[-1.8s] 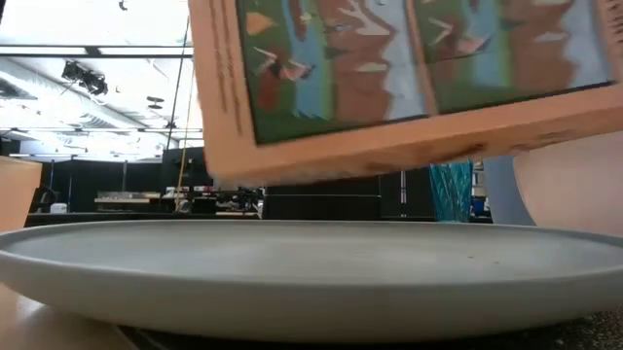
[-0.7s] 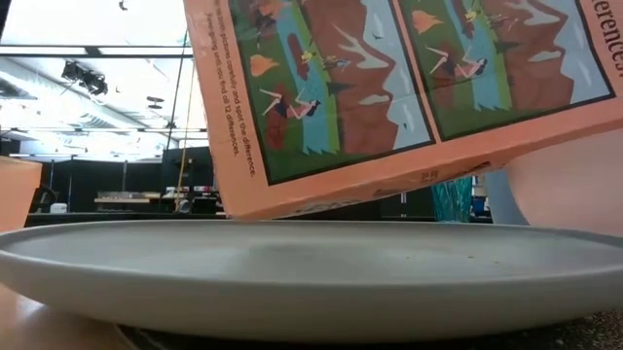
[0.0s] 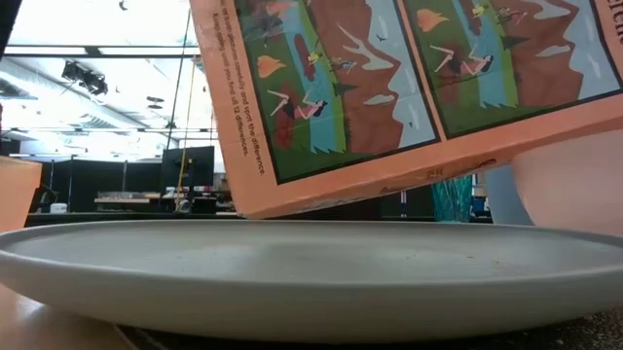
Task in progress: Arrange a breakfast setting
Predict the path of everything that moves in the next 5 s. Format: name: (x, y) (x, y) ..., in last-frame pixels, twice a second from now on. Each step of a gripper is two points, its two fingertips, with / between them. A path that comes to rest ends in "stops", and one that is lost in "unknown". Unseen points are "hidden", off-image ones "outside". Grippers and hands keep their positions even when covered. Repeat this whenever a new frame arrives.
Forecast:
orange cereal box: (411, 37) (414, 34) (406, 26) (397, 18) (356, 12) (281, 16) (220, 54) (200, 83) (197, 92) (226, 49) (192, 85)
robot's left gripper: outside outside outside outside outside outside outside (170, 62)/(170, 62) (176, 67)/(176, 67) (198, 12)/(198, 12) (168, 61)/(168, 61)

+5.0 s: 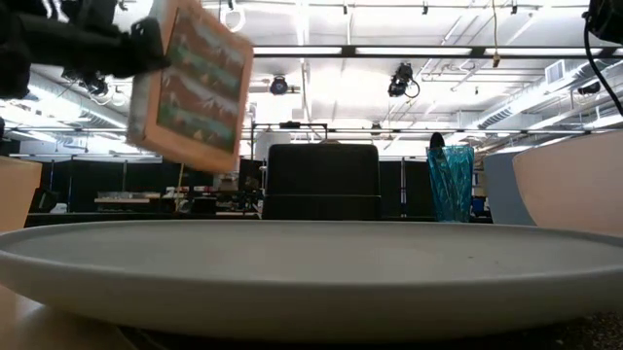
orange cereal box: (192, 85) (194, 80) (180, 93) (167, 106) (149, 114) (128, 120) (131, 139) (132, 141) (128, 139) stops
robot's left gripper: (168, 61)/(168, 61) (167, 60)/(167, 60) (166, 86)/(166, 86) (153, 101)/(153, 101) (135, 85)/(135, 85) (125, 98)/(125, 98) (128, 118)/(128, 118) (124, 129)/(125, 129) (116, 146)/(125, 147) (122, 132)/(143, 134) (119, 101)/(147, 102)

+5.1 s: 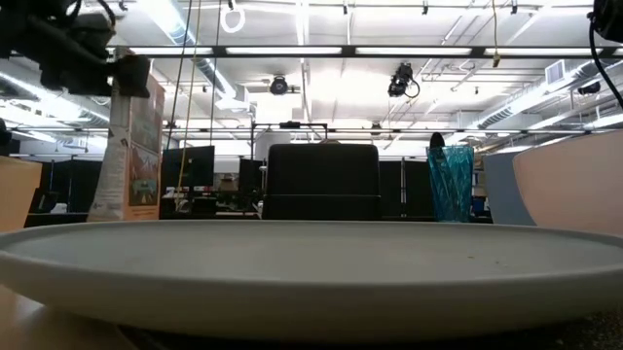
robot's left gripper: (121, 94)/(148, 95) (111, 49)/(138, 53) (125, 25)/(150, 28) outside (143, 133)/(163, 126) (121, 149)/(144, 152) (116, 151)/(138, 156) (114, 146)/(133, 146) (155, 75)/(134, 34) (221, 15)/outside (226, 26)/outside

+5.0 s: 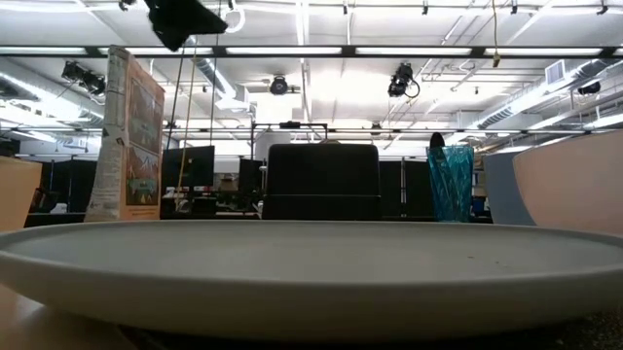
robot's left gripper: (226, 26)/outside (203, 41)/outside (207, 51)/(191, 8) (212, 63)/(187, 39) (247, 115)/(228, 108) (251, 122)/(235, 110) (245, 110)/(234, 98) (246, 95)/(237, 77) (246, 98)/(240, 80) stops
robot's right gripper: outside outside outside (395, 51)/(391, 65) (349, 109)/(351, 114) (340, 87)/(342, 93) (318, 93)/(322, 98) (325, 95)/(329, 97) (321, 136)/(323, 137) (321, 130)/(322, 132) (329, 147)/(330, 147)

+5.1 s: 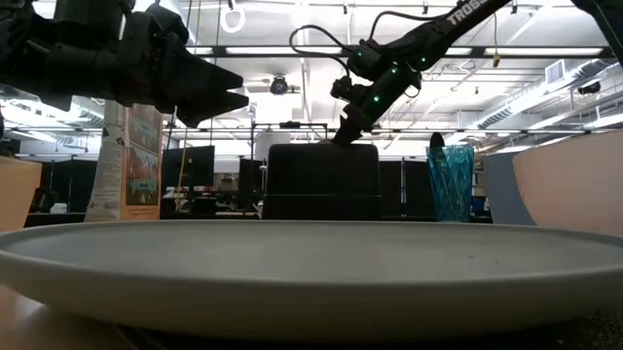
bagel half: (329, 163) (327, 117) (328, 70) (341, 128) (400, 184) (429, 229) (437, 243) stops
robot's left gripper: (247, 100)/(241, 82) (247, 100)/(241, 82) (248, 90)/(241, 72) (245, 87)/(235, 69) (218, 75)/(188, 49) (202, 65)/(161, 29) (177, 89)/(148, 58) (27, 71)/outside outside outside outside
robot's right gripper: (328, 146)/(329, 146) (334, 95)/(334, 95) (336, 49)/(333, 54) (336, 100)/(333, 110) (378, 156)/(374, 168) (414, 161)/(406, 190) (373, 103)/(369, 125) (378, 46)/(374, 61) (397, 26)/(389, 43) (389, 19)/(382, 33) outside/(372, 14)

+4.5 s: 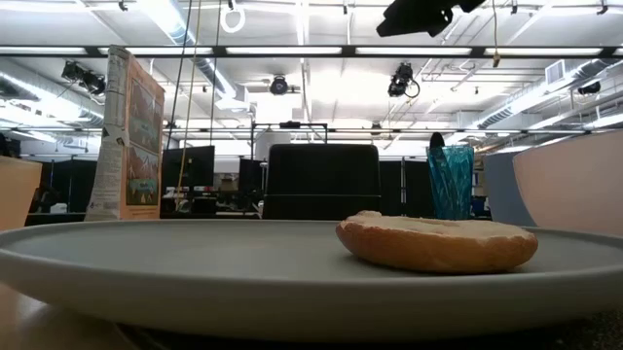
red apple: hidden hidden hidden hidden hidden hidden (150, 114) (159, 131) (173, 160) (182, 178) (182, 178)
robot's left gripper: outside outside outside outside outside outside outside (174, 98)/(172, 95) (209, 108)/(200, 96) (247, 57)/(219, 12) (263, 42)/(242, 17)
robot's right gripper: (389, 19)/(382, 33) outside/(372, 14) outside/(372, 14) outside/(373, 15) outside/(373, 14) (397, 22)/(388, 40) (448, 55)/(438, 71) (469, 30)/(458, 49) (470, 31)/(459, 50) (471, 30)/(459, 49) (460, 78)/(459, 83)

